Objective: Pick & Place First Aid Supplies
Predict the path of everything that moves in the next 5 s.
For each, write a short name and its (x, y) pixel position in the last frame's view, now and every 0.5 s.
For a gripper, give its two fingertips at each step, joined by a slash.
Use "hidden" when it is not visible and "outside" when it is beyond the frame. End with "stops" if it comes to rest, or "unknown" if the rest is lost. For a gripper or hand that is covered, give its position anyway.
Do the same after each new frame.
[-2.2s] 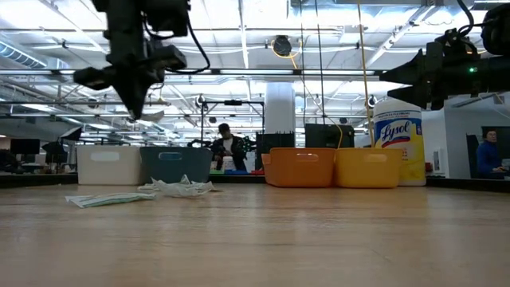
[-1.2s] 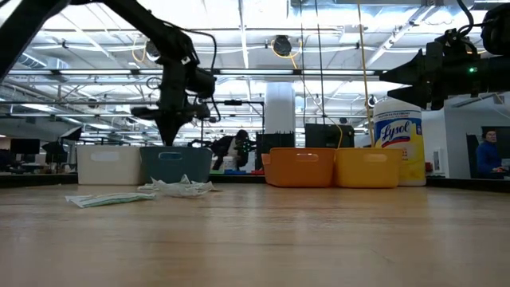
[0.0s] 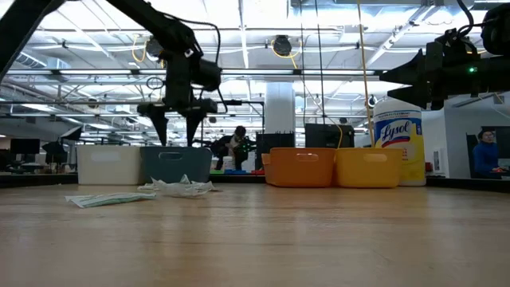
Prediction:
green and white bandage wrapper: (108, 199) (108, 199) (108, 199) (108, 199) (108, 196) (108, 189) (112, 143) (124, 137) (159, 133) hidden hidden
robot's left gripper: (164, 148)/(189, 147) (171, 140)/(197, 137) (122, 135)/(156, 127) (104, 174)/(136, 175) (107, 203)/(132, 206) (120, 192)/(120, 193) (120, 146)/(120, 146) (129, 142)/(129, 142) (161, 136)/(161, 136) (175, 155)/(175, 155) (185, 161)/(191, 161)

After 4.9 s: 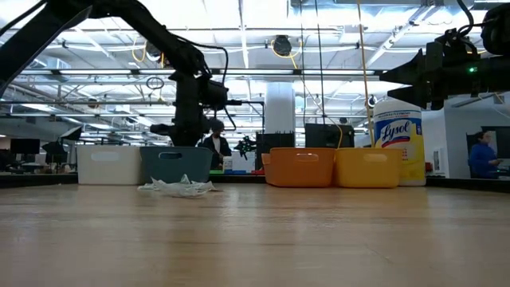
crumpled white wrapper: (182, 189) (182, 189) (182, 189) (182, 189) (182, 189) (189, 189) (193, 147) (180, 104) hidden hidden hidden
robot's left gripper: (184, 165)/(187, 165) (188, 143)/(200, 137) (213, 124)/(197, 118) (210, 119)/(176, 110) (196, 173)/(158, 174) (189, 199)/(176, 200) (183, 167)/(182, 167) (185, 100)/(185, 100) (174, 121)/(174, 121) (173, 168)/(173, 168) (172, 164)/(188, 161)

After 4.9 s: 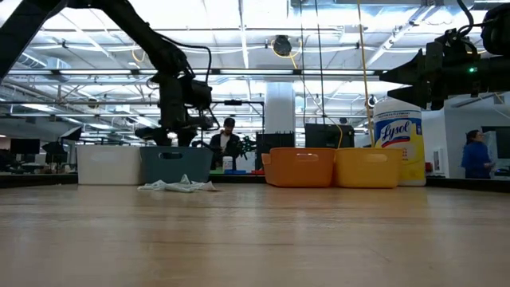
small white paper scrap: (207, 187) (207, 187) (207, 187) (208, 187) (209, 187) (210, 187) (202, 157) (194, 127) hidden hidden hidden
robot's left gripper: (172, 167)/(184, 165) (175, 155)/(199, 149) (212, 126)/(201, 123) (228, 137)/(199, 138) (225, 179)/(197, 176) (219, 196)/(198, 195) (223, 175)/(223, 175) (221, 118)/(221, 118) (186, 142)/(187, 142) (189, 168)/(190, 168) (189, 154)/(205, 152)

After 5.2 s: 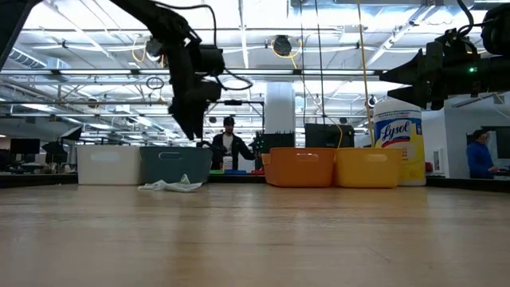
curled white wrapper: (177, 187) (177, 187) (177, 187) (177, 187) (175, 183) (169, 158) (155, 128) (161, 133) (176, 134) hidden hidden
robot's left gripper: (195, 142)/(203, 140) (208, 126)/(196, 123) (196, 156)/(181, 153) (181, 188)/(164, 189) (174, 193)/(166, 194) (180, 155)/(180, 155) (160, 130)/(160, 130) (167, 140)/(167, 140) (183, 144)/(183, 144) (186, 167)/(187, 166) (177, 161)/(195, 159)

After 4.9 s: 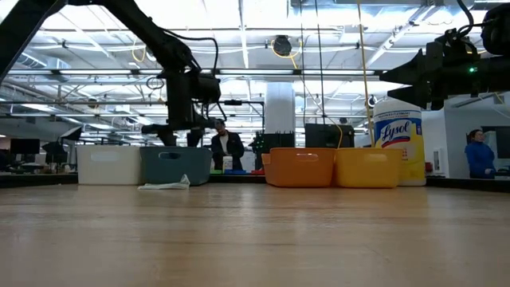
long white bandage wrapper: (165, 184) (165, 184) (165, 184) (165, 184) (165, 184) (165, 185) (160, 163) (142, 139) (150, 130) (169, 134) hidden
robot's left gripper: (178, 165)/(192, 165) (187, 141)/(193, 138) (192, 139)/(184, 132) (191, 168)/(180, 166) (192, 182)/(180, 184) (192, 181)/(190, 182) (188, 164)/(188, 164) (152, 135)/(152, 135) (158, 129)/(158, 129) (177, 128)/(177, 128) (178, 158)/(178, 158)

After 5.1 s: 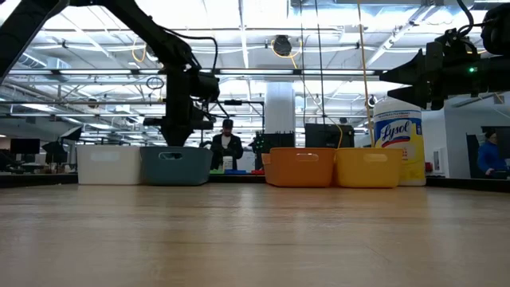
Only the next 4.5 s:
robot's left gripper: (178, 160)/(178, 160) (180, 154)/(198, 150) (194, 118)/(209, 108) (174, 83)/(177, 74) (147, 91)/(148, 79) (140, 87)/(139, 75) (136, 92)/(137, 83) stops

